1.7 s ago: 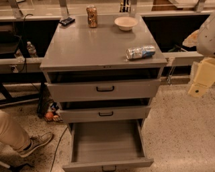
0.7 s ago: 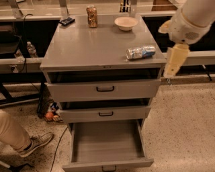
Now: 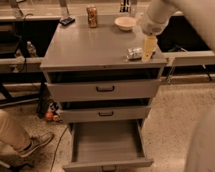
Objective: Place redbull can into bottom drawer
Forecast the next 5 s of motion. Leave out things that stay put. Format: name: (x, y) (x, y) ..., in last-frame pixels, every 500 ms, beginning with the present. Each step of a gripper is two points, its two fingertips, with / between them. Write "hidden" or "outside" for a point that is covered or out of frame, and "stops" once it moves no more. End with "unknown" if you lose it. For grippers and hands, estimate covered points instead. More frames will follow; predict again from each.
silver and blue Red Bull can: (141, 52) (141, 52) (141, 52) (141, 52) (142, 49) (146, 44) (149, 48) (149, 55) (147, 60) (141, 79) (136, 97)
robot gripper with yellow fingers: (145, 62)/(144, 48) (140, 62)/(139, 47) (137, 63)/(136, 47) (136, 62)/(135, 47) (136, 57)/(133, 47) (140, 52)/(136, 42) (144, 57)/(138, 45) (144, 63)/(138, 51) (141, 68)/(136, 56) (136, 87)/(130, 75) (130, 105)/(125, 92)

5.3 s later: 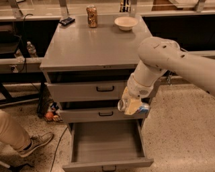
silver and blue Red Bull can: (134, 107) (133, 111) (129, 122) (124, 133) (122, 138) (120, 139) (117, 141) (114, 142) (112, 144) (112, 145) (112, 147)
robot gripper with yellow fingers: (128, 115)/(123, 102) (127, 118)/(122, 105) (124, 128)/(120, 116) (118, 139)/(115, 128) (116, 143)/(114, 132) (115, 144)/(113, 134) (112, 146)/(110, 136) (110, 148)/(108, 137) (107, 149)/(106, 139) (107, 150)/(105, 140) (106, 152)/(105, 141)

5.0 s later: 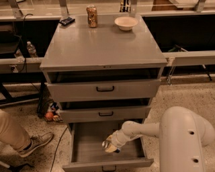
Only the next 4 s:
silver and blue Red Bull can: (112, 147) (111, 147) (110, 148) (109, 148) (109, 148) (107, 148) (105, 149) (103, 152) (103, 152)
robot gripper with yellow fingers: (106, 152)/(105, 141) (106, 152)/(106, 142) (104, 151)/(105, 142) (103, 151)/(104, 141) (102, 151)/(104, 141) (101, 151)/(103, 140) (100, 153)/(103, 139) (103, 155)/(110, 130) (109, 151)/(118, 127)

